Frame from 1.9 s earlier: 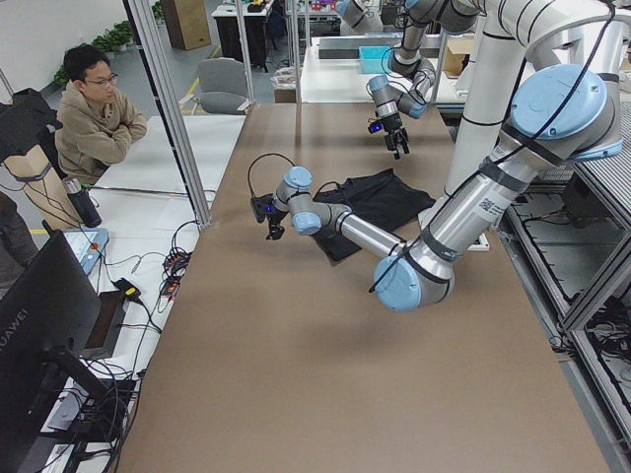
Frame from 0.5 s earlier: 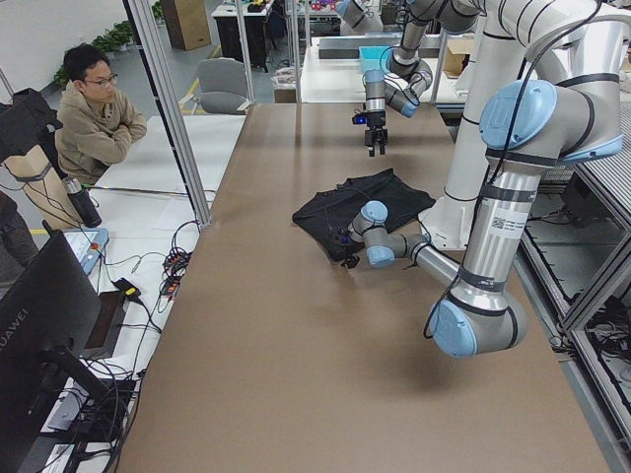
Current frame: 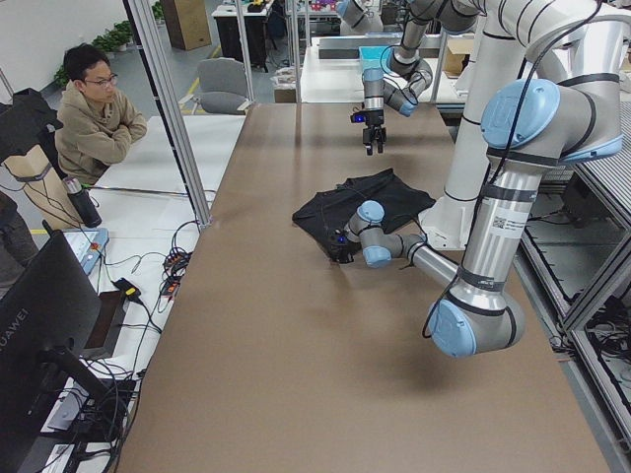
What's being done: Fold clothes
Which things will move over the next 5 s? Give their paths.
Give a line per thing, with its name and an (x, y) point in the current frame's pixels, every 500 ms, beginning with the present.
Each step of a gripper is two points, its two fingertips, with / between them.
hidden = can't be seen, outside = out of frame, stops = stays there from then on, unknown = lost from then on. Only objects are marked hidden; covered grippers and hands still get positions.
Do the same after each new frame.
black T-shirt: (361, 210) (356, 212) (343, 215) (323, 219) (316, 221) stops
left gripper: (336, 261)/(342, 263) (321, 260)/(327, 262) (294, 250)/(299, 252) (258, 231)/(261, 233) (245, 231)/(248, 232) (245, 240)/(248, 241) (246, 247)/(248, 248) (246, 248)/(250, 249) (247, 250)/(253, 251) stops
right gripper: (370, 155)/(381, 153) (368, 154)/(380, 153) (365, 153)/(377, 152) (361, 153)/(372, 151) (359, 164)/(369, 163) (359, 182)/(366, 183) (363, 199)/(368, 201) (372, 205)/(377, 207) stops

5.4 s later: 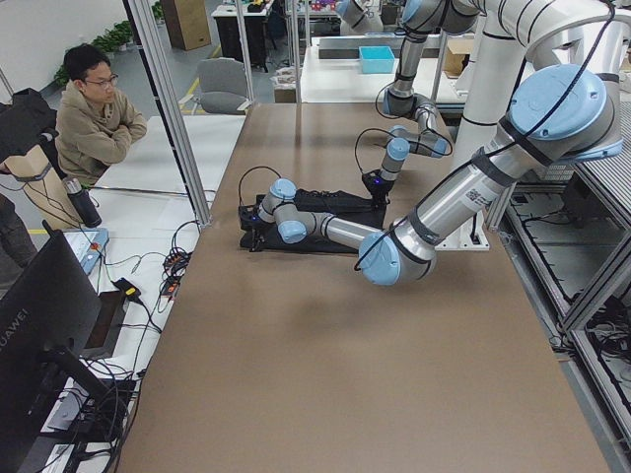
black T-shirt: (315, 222) (315, 222) (315, 222) (318, 220) (322, 218) (328, 215) stops
left gripper: (250, 251)/(259, 251) (253, 250)/(259, 250) (255, 249)/(258, 249) (257, 247)/(259, 247) (257, 244)/(261, 244) stops
right gripper: (375, 207)/(380, 208) (375, 206)/(379, 207) (375, 206)/(379, 207) (375, 196)/(379, 196) (377, 188)/(380, 188) (379, 186)/(382, 186) (376, 187)/(380, 187) (367, 190)/(373, 190) (358, 192)/(365, 192) (354, 191)/(360, 191) (348, 187)/(353, 187)

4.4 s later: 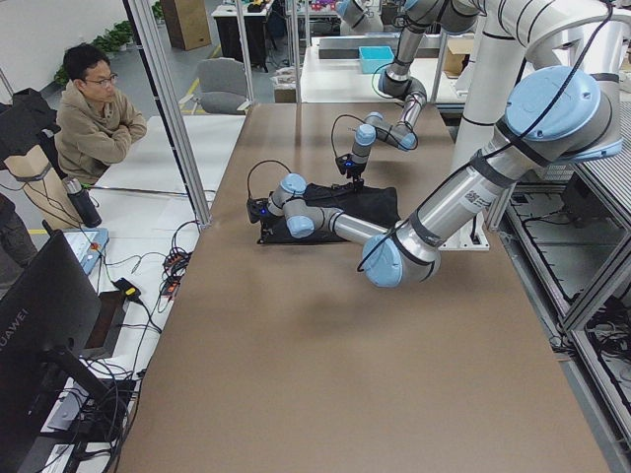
right gripper: (355, 191)/(361, 191) (349, 187)/(353, 187) (338, 187)/(342, 187) (324, 188)/(328, 188) (320, 187)/(324, 187) (317, 185)/(321, 185) (336, 188)/(342, 187) (356, 190)/(363, 189) (374, 192)/(384, 190) stops

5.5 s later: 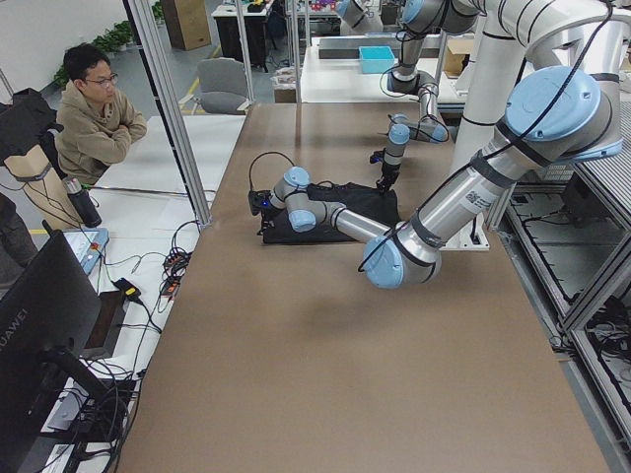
left gripper: (257, 235)/(261, 236) (269, 234)/(273, 235) (281, 234)/(285, 235) (292, 234)/(296, 235) (297, 235)/(301, 235) (308, 235)/(312, 236) (321, 235)/(325, 236) (347, 237)/(351, 238) (373, 239)/(377, 240) (399, 241)/(403, 242) (402, 238)/(405, 239)

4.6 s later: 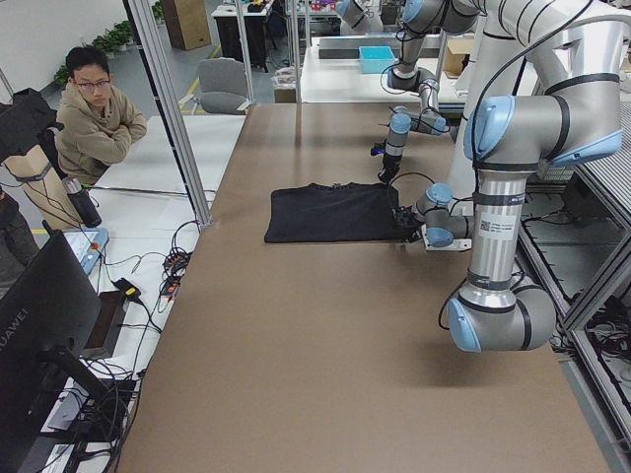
black T-shirt: (334, 213) (334, 213) (334, 213) (335, 212) (334, 211) (326, 210) (319, 210) (311, 210) (309, 211) stops
left gripper: (402, 241)/(406, 242) (402, 238)/(405, 239) (400, 234)/(403, 235) (391, 228)/(394, 229) (378, 223)/(382, 224) (353, 221)/(357, 222) (327, 219)/(331, 220) (302, 217)/(306, 218) (281, 227)/(286, 227) (260, 236)/(267, 237) (237, 255)/(245, 256)
right gripper: (384, 185)/(386, 185) (384, 185)/(386, 185) (383, 183)/(386, 183) (382, 172)/(385, 172) (378, 163)/(381, 163) (356, 166)/(359, 166) (334, 168)/(337, 168) (313, 170)/(316, 170) (299, 168)/(302, 169) (284, 166)/(288, 167) (273, 159)/(277, 160)

